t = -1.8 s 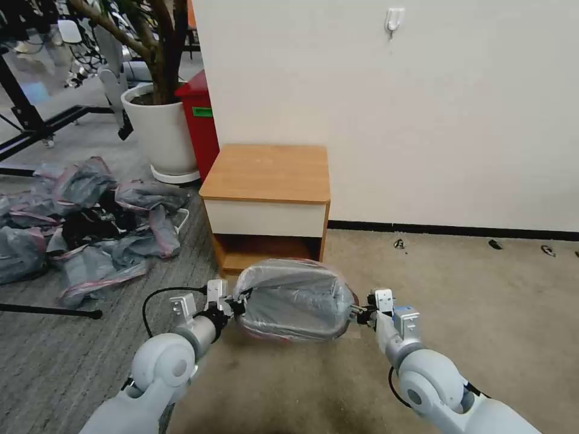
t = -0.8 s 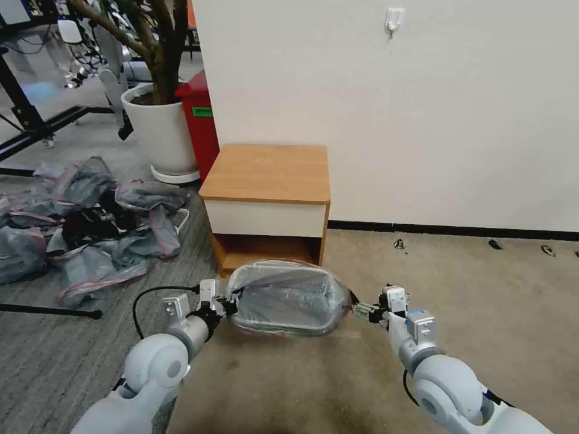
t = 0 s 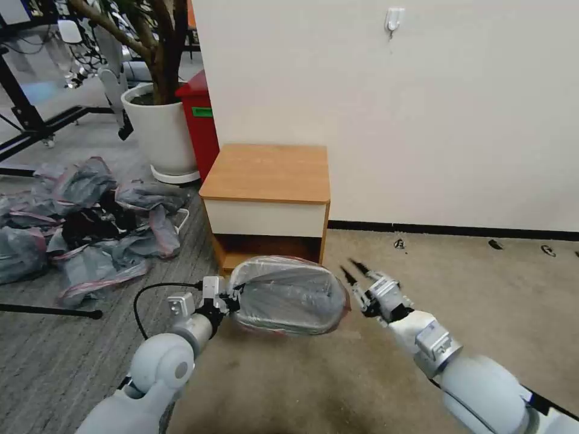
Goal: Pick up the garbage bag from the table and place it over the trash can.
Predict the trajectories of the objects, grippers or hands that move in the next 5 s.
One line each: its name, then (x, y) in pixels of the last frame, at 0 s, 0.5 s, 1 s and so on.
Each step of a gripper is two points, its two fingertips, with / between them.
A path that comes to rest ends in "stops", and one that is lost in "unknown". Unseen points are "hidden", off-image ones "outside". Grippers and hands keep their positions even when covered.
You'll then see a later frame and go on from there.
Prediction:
gray garbage bag: (289, 296) (297, 304) (306, 312) (315, 314) (318, 316) (321, 319) stops
pale green trash can: (289, 297) (297, 305) (306, 313) (314, 314) (317, 316) (320, 319) stops
robot's left gripper: (243, 284)/(244, 284) (256, 286)/(257, 286) (264, 289)/(265, 289) (271, 291)/(272, 291) (276, 291)/(277, 291) (278, 292)/(279, 292) stops
robot's right gripper: (352, 261)/(345, 267) (322, 305)/(321, 305) (314, 307)/(314, 307) (314, 306)/(314, 306) (316, 309)/(316, 310) stops

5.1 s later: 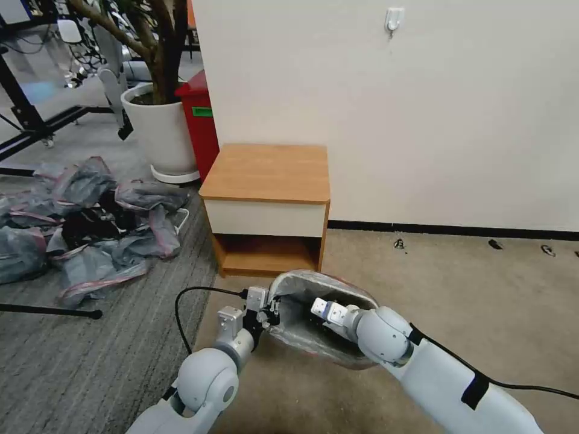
gray garbage bag: (323, 319) (322, 317) (317, 315) (312, 315) (306, 317) (301, 319) (301, 321) stops
pale green trash can: (322, 320) (321, 318) (316, 316) (310, 316) (304, 321) (298, 325) (298, 329) stops
robot's left gripper: (281, 291)/(282, 292) (280, 290)/(281, 291) (275, 290)/(276, 290) (268, 288)/(269, 288) (257, 305)/(258, 305) (254, 318)/(255, 318) (248, 322)/(262, 318) (231, 319)/(263, 311) (225, 301)/(259, 296) (123, 257)/(170, 252) (130, 283)/(175, 275)
robot's right gripper: (317, 311)/(317, 311) (317, 311)/(317, 311) (316, 306)/(316, 306) (321, 304)/(320, 304) (342, 228)/(341, 228) (377, 215)/(353, 220) (389, 219)/(344, 229) (393, 219)/(348, 229) (406, 215)/(360, 224) (430, 232)/(381, 238) (444, 255)/(397, 260)

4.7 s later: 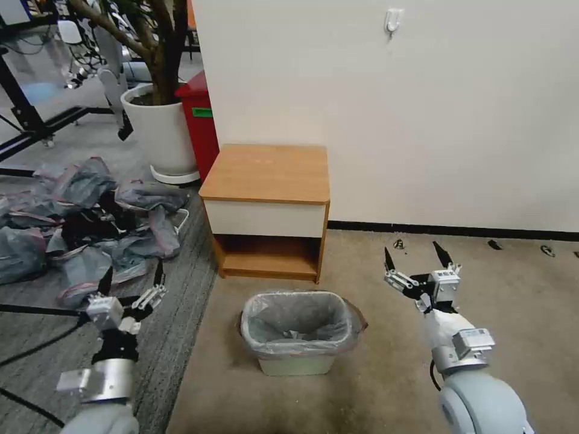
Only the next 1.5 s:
robot's left gripper: (113, 271)/(161, 264) (134, 286)/(178, 279) (139, 291)/(182, 284) (141, 292)/(183, 285)
robot's right gripper: (437, 245)/(389, 250) (447, 260)/(400, 265) (422, 270)/(379, 276) (421, 271)/(379, 277)

